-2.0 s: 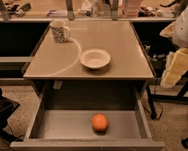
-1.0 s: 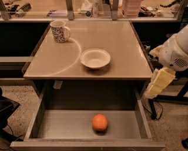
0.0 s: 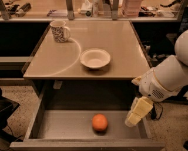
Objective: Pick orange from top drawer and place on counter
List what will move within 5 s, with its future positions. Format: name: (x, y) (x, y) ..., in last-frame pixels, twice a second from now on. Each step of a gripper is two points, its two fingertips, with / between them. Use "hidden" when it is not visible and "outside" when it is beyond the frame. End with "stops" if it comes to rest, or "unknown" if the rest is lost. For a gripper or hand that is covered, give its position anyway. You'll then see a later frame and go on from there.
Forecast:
robot gripper: (128, 124)/(132, 81) (111, 131)/(124, 91) (103, 137)/(119, 99) (104, 135)/(120, 102) (104, 125)/(121, 101) (101, 122)/(120, 99) (92, 124)/(112, 100) (86, 127)/(106, 101) (86, 126)/(107, 102) (86, 124)/(108, 101) (88, 127)/(110, 105)

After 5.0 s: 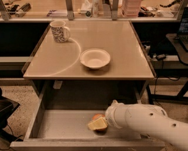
orange: (100, 122) (100, 122) (100, 122) (100, 122) (100, 122) (100, 122) (100, 121) (110, 115) (133, 98) (147, 85) (142, 81)
robot gripper: (88, 127)/(110, 105) (89, 127)/(110, 106) (89, 129)/(110, 109) (87, 131)/(108, 110) (86, 132)/(108, 111) (89, 128)/(105, 113) (92, 125)/(103, 115) (101, 118)/(111, 109) (123, 100)/(131, 92) (136, 87)/(142, 79) (130, 83)/(138, 76)

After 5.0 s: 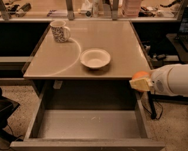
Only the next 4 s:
orange: (142, 81) (126, 64) (120, 57) (117, 55) (119, 55) (125, 57) (126, 57) (127, 56) (128, 55)
robot gripper: (130, 83)/(138, 76) (117, 67)/(124, 59) (111, 60)/(118, 52) (108, 58)/(116, 50) (110, 58)/(118, 50) (115, 59)/(123, 51) (116, 59)/(124, 52) (115, 60)/(126, 50) (110, 64)/(130, 45)

